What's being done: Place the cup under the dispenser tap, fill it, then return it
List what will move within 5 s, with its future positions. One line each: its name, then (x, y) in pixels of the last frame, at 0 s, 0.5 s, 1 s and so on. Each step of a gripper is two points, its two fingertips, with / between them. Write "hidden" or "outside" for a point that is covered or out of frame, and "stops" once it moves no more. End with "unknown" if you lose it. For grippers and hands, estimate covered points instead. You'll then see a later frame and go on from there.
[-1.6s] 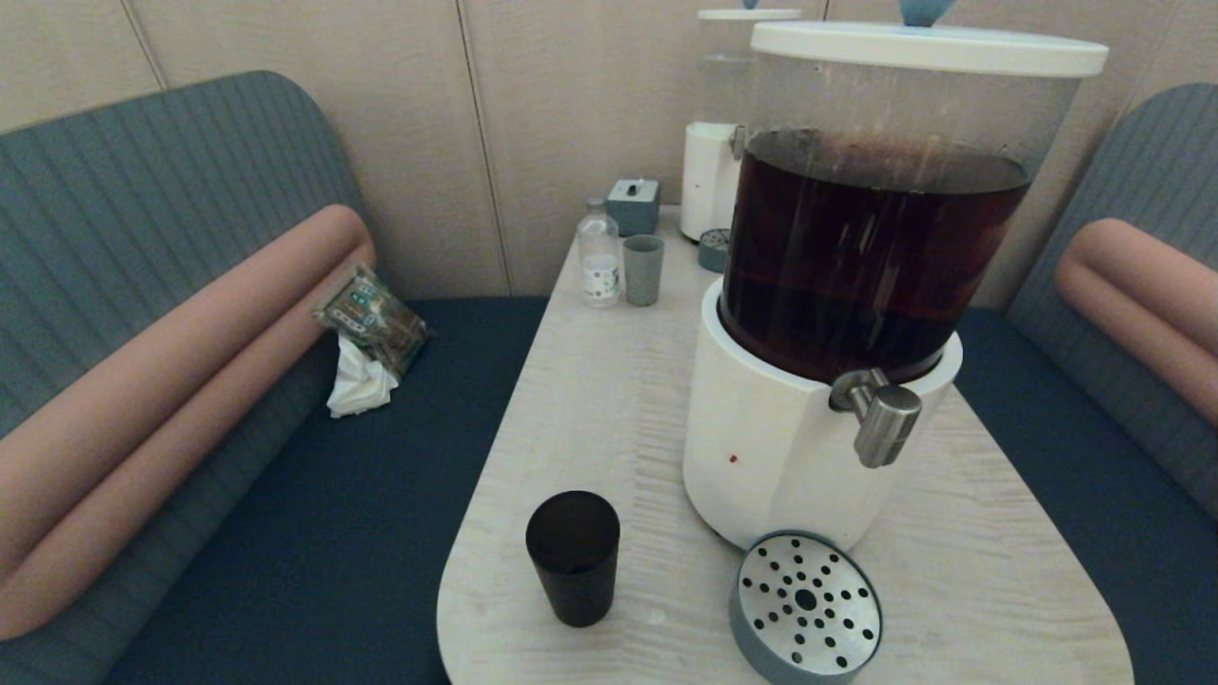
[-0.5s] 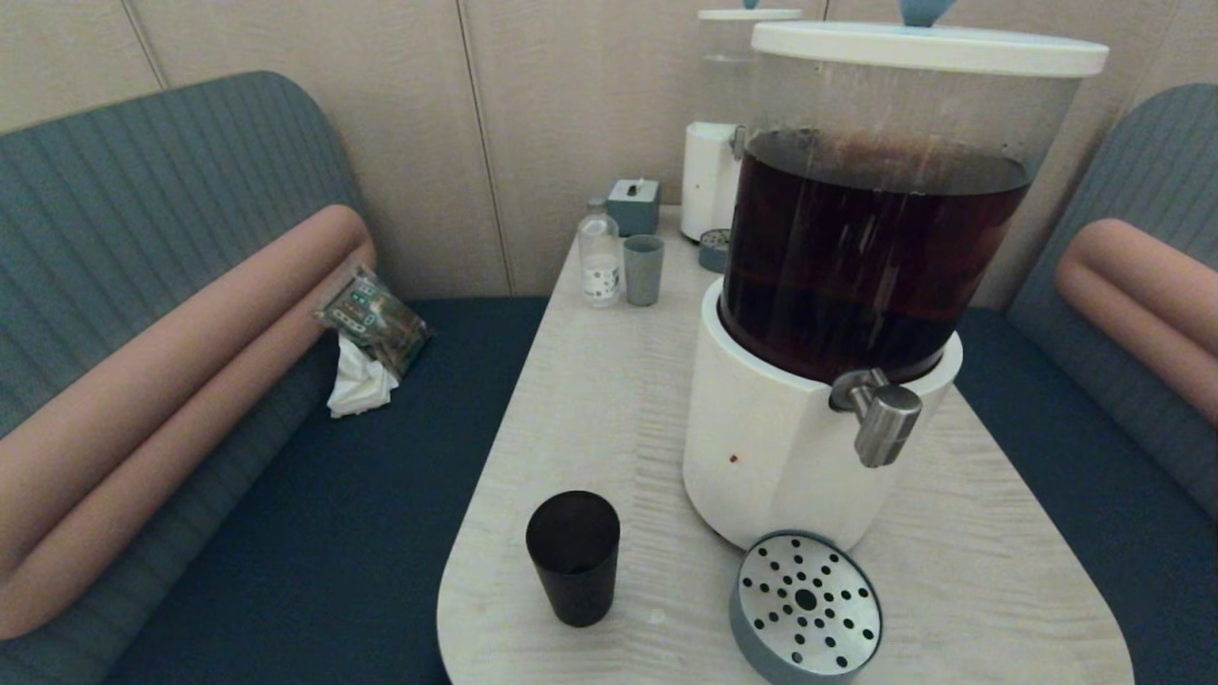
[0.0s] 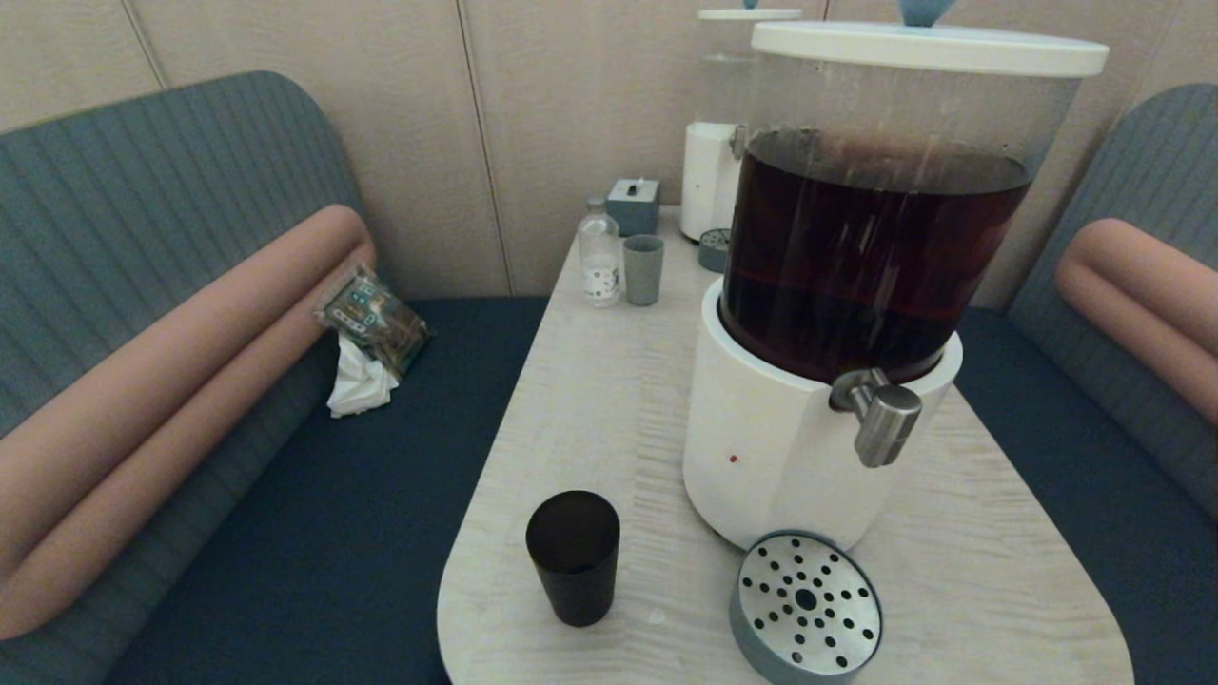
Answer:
robot's left gripper: outside (254, 500)/(255, 501) (393, 465)/(394, 466) (424, 516)/(429, 520) (417, 512)/(451, 550) (430, 517)/(457, 599) (457, 549)/(469, 657) (478, 526)/(495, 617) (524, 539)/(537, 638) (542, 538)/(556, 631) (548, 508)/(573, 586)

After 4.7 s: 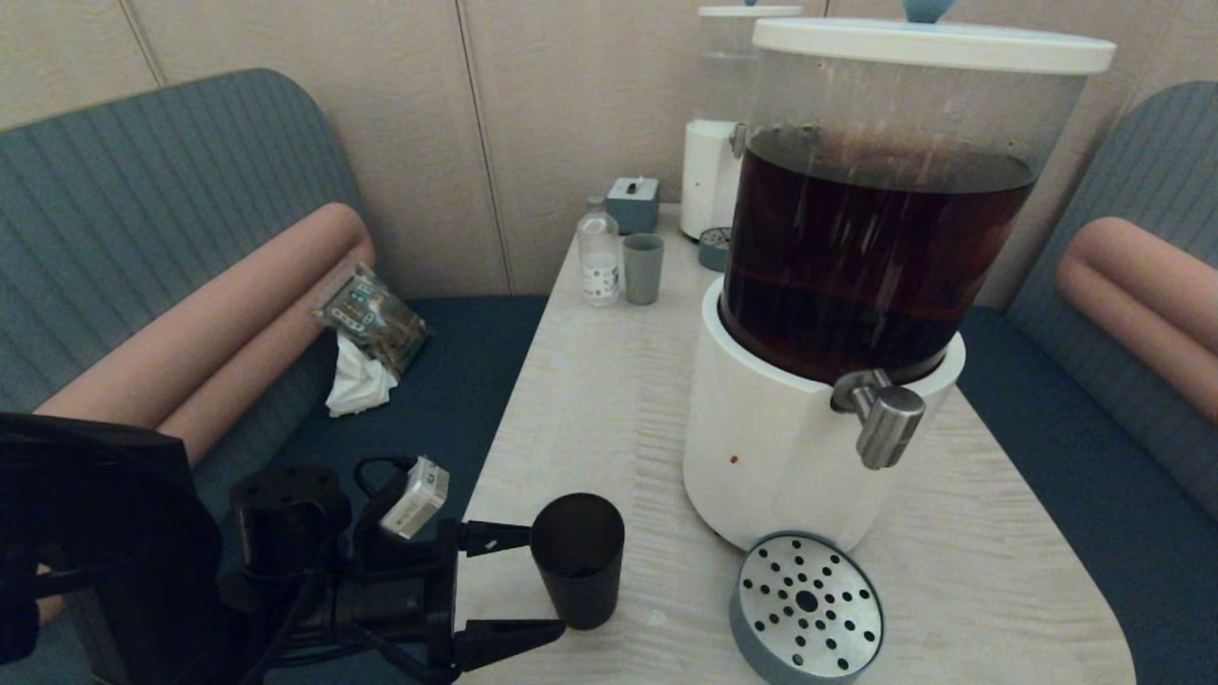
black cup: (579, 558) (580, 552) (582, 546) (584, 540) (584, 541) (580, 544) (566, 538) (597, 528) (665, 530) (724, 534) (728, 543)
robot's left gripper: (544, 531)/(562, 618) (552, 506)/(577, 582) (563, 499)/(590, 575) (579, 510)/(606, 589) (581, 505)/(609, 583) (586, 526)/(603, 572) (573, 519)/(589, 569) (584, 495)/(603, 556) (675, 496)/(700, 563) (720, 509)/(748, 570) (723, 516)/(753, 575)

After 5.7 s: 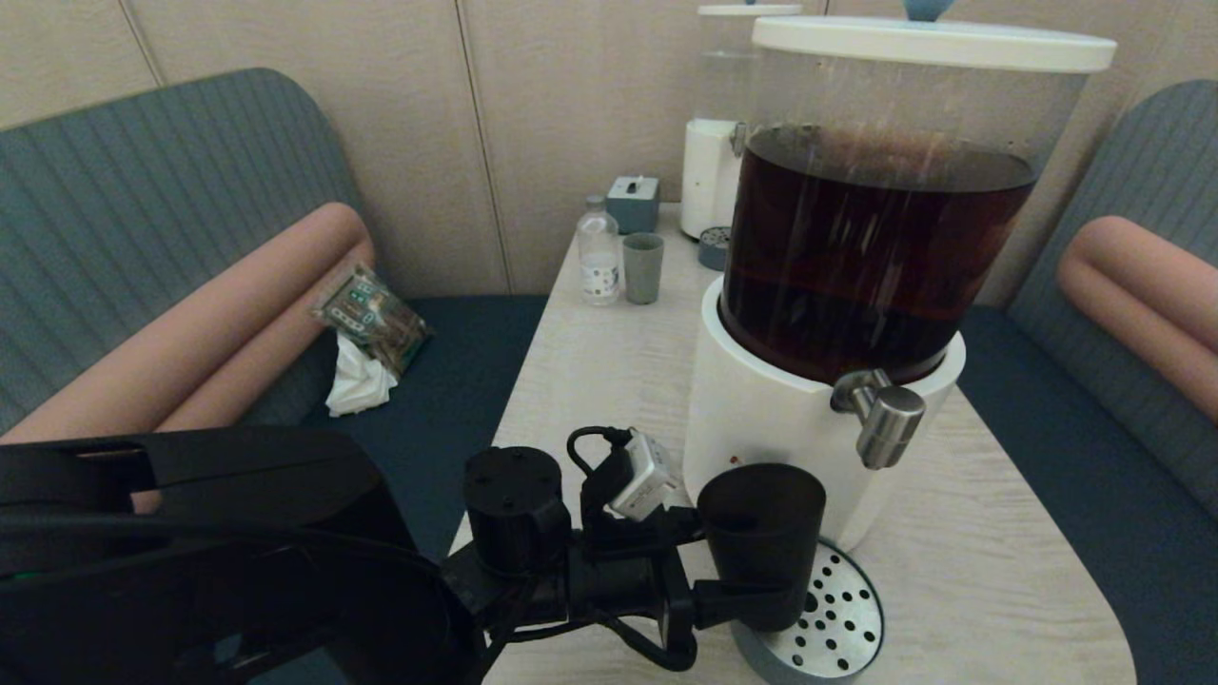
black cup: (761, 542) (779, 535) (793, 539) (805, 543) (814, 547) (821, 550) (828, 552) stops
robot's left gripper: (753, 519)/(784, 576) (770, 511)/(800, 564) (781, 514)/(811, 567) (787, 524)/(817, 578) (794, 527)/(824, 581) (797, 531)/(829, 590) (788, 525)/(835, 611) (777, 524)/(830, 625) (741, 540)/(795, 655) (651, 540)/(700, 654) (486, 408)/(555, 451)

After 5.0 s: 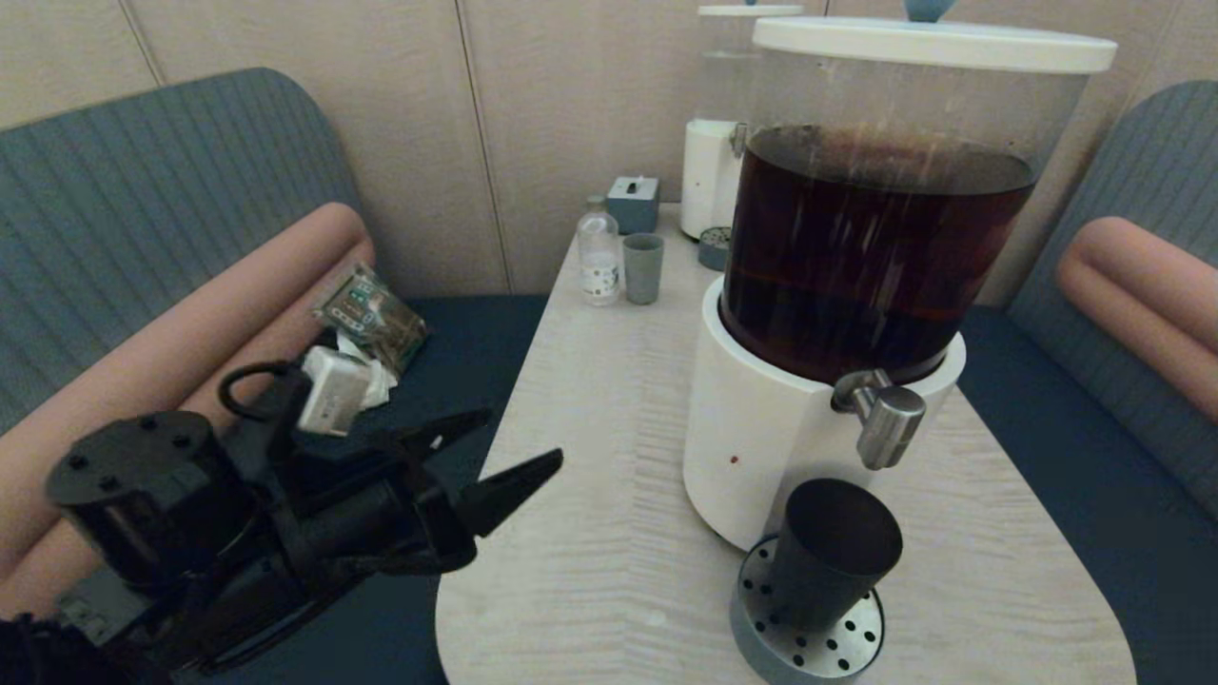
robot's left gripper: (486, 408)/(555, 451) (395, 389)/(448, 405) (312, 356)/(314, 356) (9, 313)/(11, 314) outside outside outside outside outside stops

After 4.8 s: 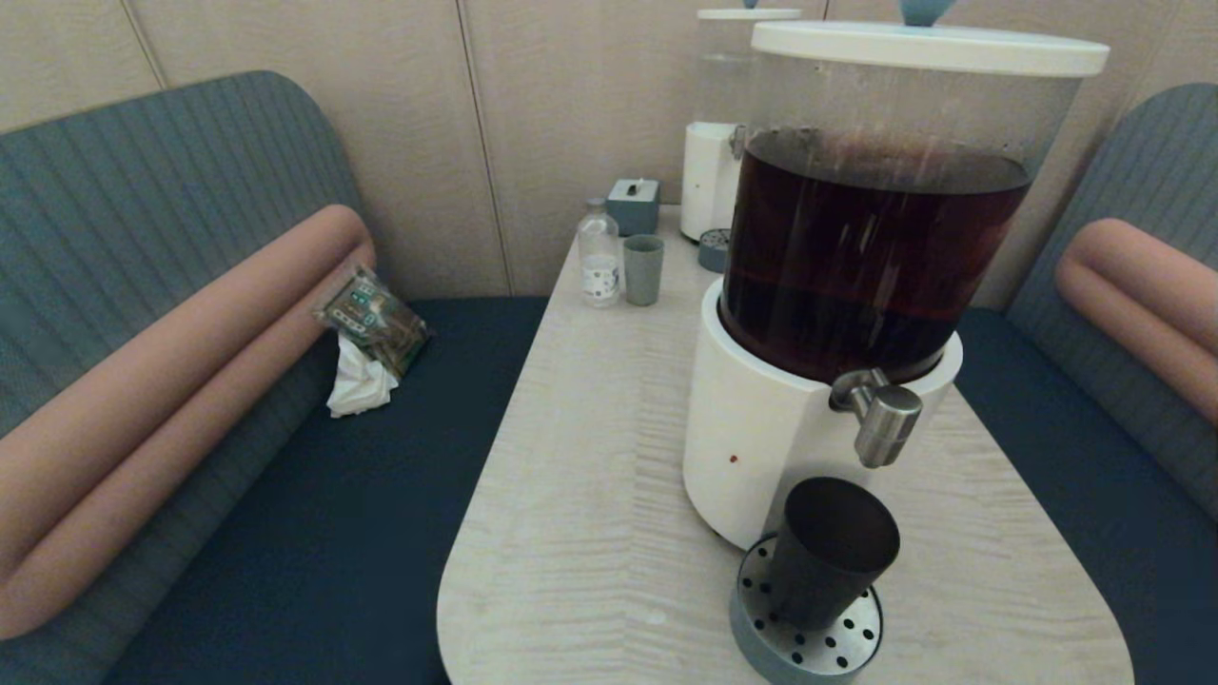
robot's right gripper: outside outside outside outside outside outside (1132, 381)/(1135, 381) (1015, 378)/(1018, 378) (958, 383)/(960, 383) (933, 383)/(935, 383) (911, 384)/(913, 384)

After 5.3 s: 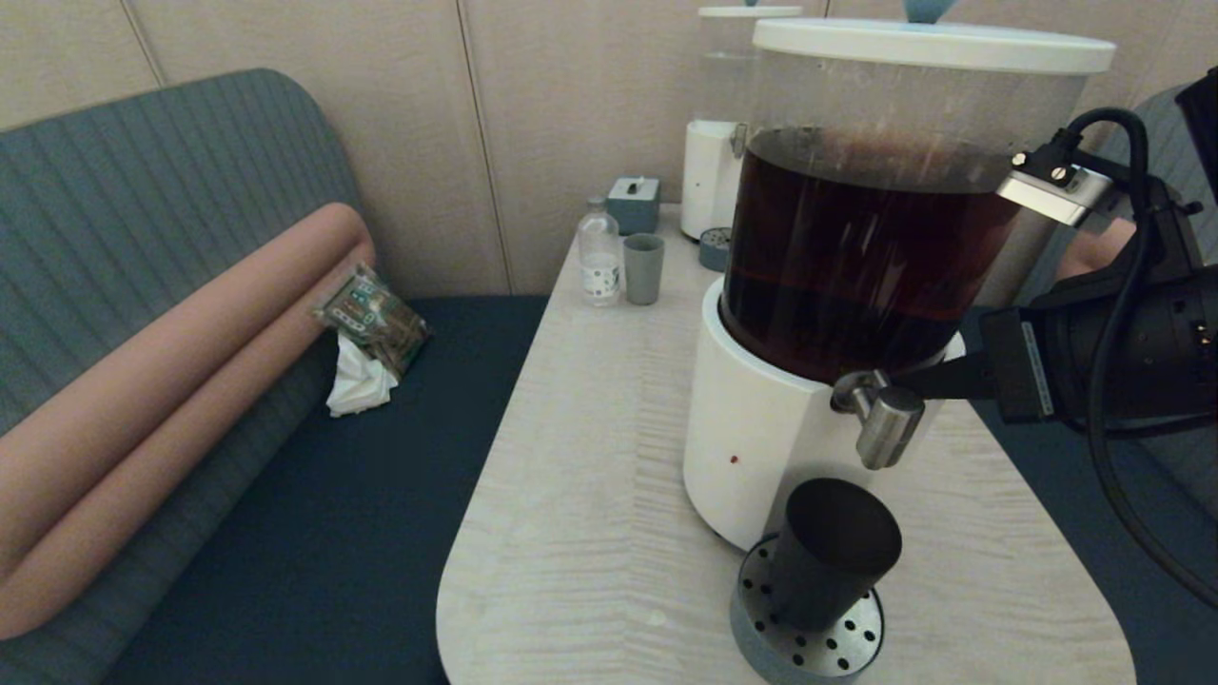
robot's right gripper: (904, 387)/(906, 387) (891, 394)/(893, 394) (872, 402)/(874, 402) (870, 397)/(872, 396) (866, 376)/(868, 375) (907, 323)/(908, 322) (1021, 335)/(1022, 335) (1200, 372)/(1202, 372) outside outside outside

